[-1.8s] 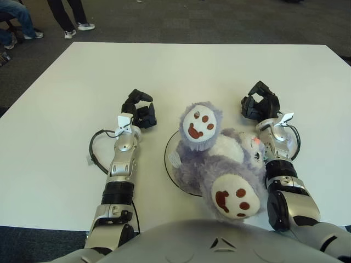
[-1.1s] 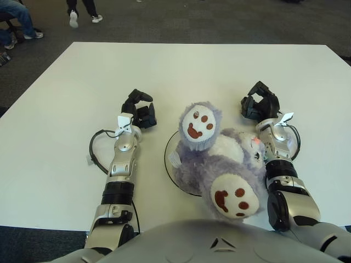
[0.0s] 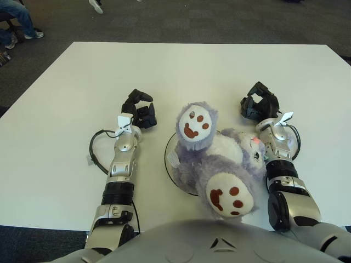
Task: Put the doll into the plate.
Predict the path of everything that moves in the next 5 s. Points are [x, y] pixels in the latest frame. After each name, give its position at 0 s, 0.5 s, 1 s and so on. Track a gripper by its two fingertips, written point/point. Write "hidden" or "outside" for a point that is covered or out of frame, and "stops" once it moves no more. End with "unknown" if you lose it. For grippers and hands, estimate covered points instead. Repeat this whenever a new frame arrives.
purple plush rabbit doll: [218, 160] [217, 160] [217, 160] [215, 160] [212, 161] [210, 161] [208, 161] [207, 161] stops
right gripper: [250, 96]/[248, 95] [250, 96]/[248, 95] [250, 96]/[248, 95] [251, 97]/[249, 95] [252, 98]/[250, 96] [254, 98]/[251, 96] [256, 98]/[252, 96] [257, 97]/[253, 96] [259, 96]/[255, 95] [265, 94]/[261, 93] [272, 91]/[268, 90]

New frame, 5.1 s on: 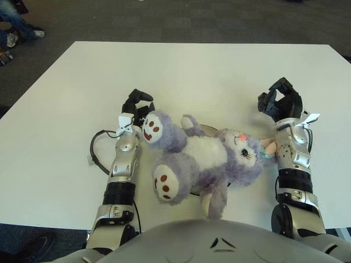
right gripper: [273, 91]/[269, 89] [286, 86]/[282, 85] [299, 82]/[294, 80] [312, 80]/[308, 78] [321, 78]/[316, 77] [313, 87]/[308, 88] [301, 98]/[297, 102] [292, 105]/[287, 111] [285, 105]/[280, 111] [278, 105]/[273, 111] [275, 104]/[270, 111]

